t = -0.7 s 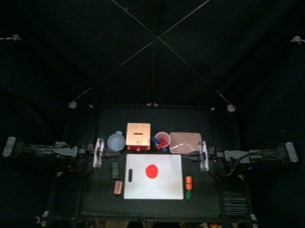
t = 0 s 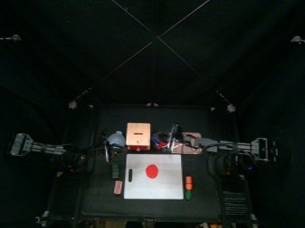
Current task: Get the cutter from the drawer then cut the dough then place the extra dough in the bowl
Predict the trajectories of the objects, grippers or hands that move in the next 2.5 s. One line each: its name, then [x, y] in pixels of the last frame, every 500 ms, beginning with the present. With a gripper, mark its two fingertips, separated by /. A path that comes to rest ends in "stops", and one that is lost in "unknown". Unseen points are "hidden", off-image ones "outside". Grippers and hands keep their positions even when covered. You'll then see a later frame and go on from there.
left gripper: [122, 154]/[121, 150] [135, 152]/[134, 149] [139, 153]/[138, 148] stops
right gripper: [156, 141]/[156, 135] [140, 142]/[134, 134] [143, 142]/[135, 134] stops

